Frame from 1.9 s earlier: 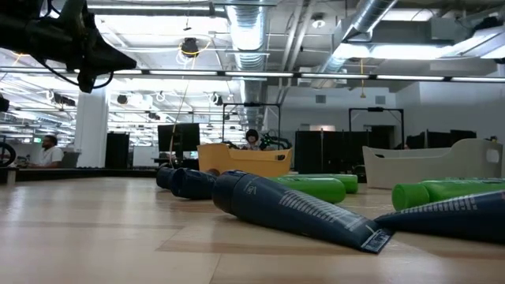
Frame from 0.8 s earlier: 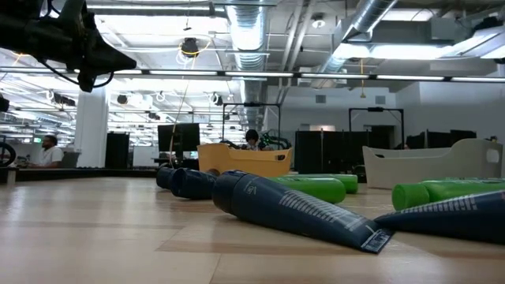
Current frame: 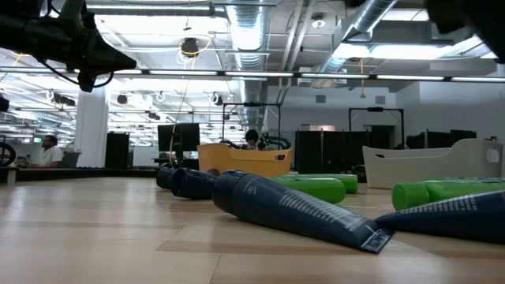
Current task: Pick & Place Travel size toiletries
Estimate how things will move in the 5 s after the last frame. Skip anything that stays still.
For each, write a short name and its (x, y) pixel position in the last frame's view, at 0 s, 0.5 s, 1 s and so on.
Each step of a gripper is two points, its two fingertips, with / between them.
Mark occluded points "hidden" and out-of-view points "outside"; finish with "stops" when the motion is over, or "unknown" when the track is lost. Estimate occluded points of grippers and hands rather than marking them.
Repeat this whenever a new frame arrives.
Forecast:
dark blue toiletry tube: (467, 216) (456, 218) (446, 208) hidden hidden hidden hidden hidden hidden hidden hidden
robot's right gripper: outside outside/(501, 211) outside/(499, 236) outside/(499, 87) outside outside outside outside outside (346, 40)/(376, 76) (258, 105)/(290, 129)

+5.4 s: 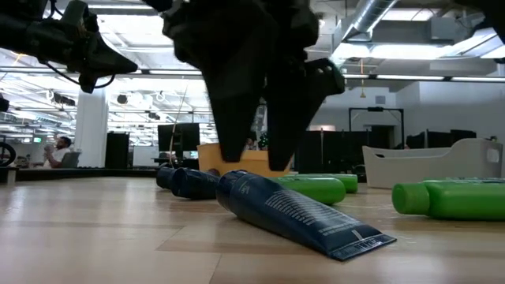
dark blue toiletry tube: (298, 214) (302, 213) (334, 164) (374, 92) hidden hidden hidden hidden hidden hidden hidden
robot's right gripper: (235, 162)/(274, 171) (231, 225)/(276, 219) (266, 194)/(282, 193) (378, 66)/(382, 75) outside outside outside outside (331, 67)/(354, 85) (203, 112)/(205, 119) (191, 163)/(183, 163)

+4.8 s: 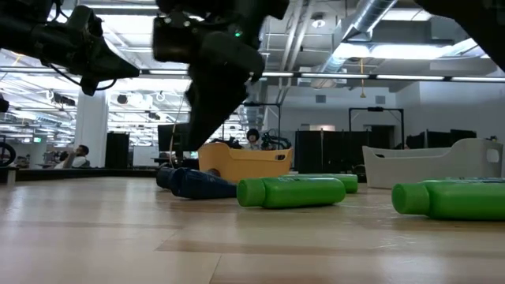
dark blue toiletry tube: (208, 185) (208, 185) (208, 185) (231, 164) (268, 128) hidden hidden hidden hidden hidden hidden
robot's right gripper: (192, 148)/(187, 149) (193, 170)/(185, 168) (198, 194)/(191, 191) (196, 197)/(195, 196) (206, 137)/(209, 142) (321, 78)/(320, 87) outside outside outside outside outside

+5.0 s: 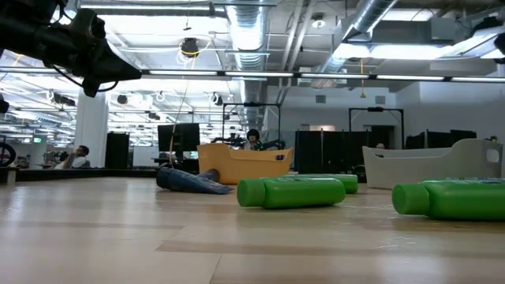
dark blue toiletry tube: (191, 181) (191, 181) (191, 181) (191, 181) (191, 181) (192, 180) (194, 177) (215, 138) (302, 73) hidden hidden
robot's right gripper: outside outside outside (313, 100)/(322, 111) (193, 146)/(211, 150) (168, 183)/(189, 183) (181, 188)/(192, 187) (190, 137)/(194, 138) (293, 82)/(295, 85) outside outside

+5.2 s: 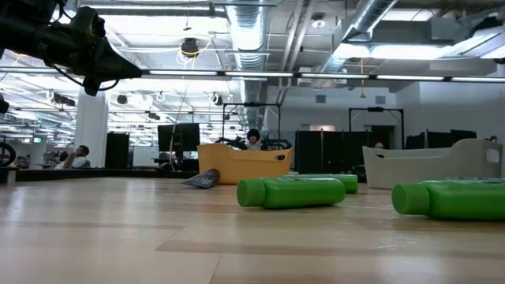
robot's left gripper: (143, 75)/(143, 75) (143, 75)/(143, 75) (143, 75)/(143, 75) (143, 75)/(143, 75) (143, 76)/(143, 76) (144, 85)/(145, 80) stops
robot's right gripper: outside outside outside outside (283, 90)/(317, 103) (209, 128)/(238, 140) (182, 160)/(211, 169) (195, 174)/(219, 178) (191, 173)/(214, 178) (183, 168)/(217, 177) (189, 187)/(223, 193)

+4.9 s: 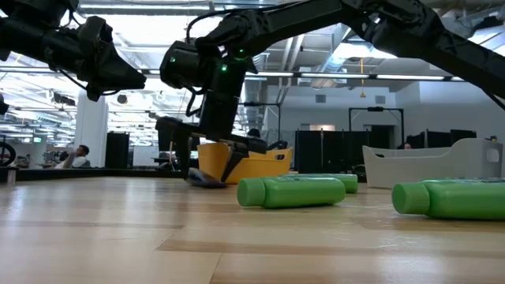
dark blue toiletry tube: (204, 179) (207, 179) (210, 178) (224, 148) (238, 118) (312, 39) hidden hidden hidden hidden hidden
robot's right gripper: (187, 185)/(220, 192) (202, 193)/(236, 194) (213, 195)/(231, 195) (224, 171)/(239, 171) (253, 121)/(266, 123) (336, 36)/(357, 41) outside outside outside outside outside

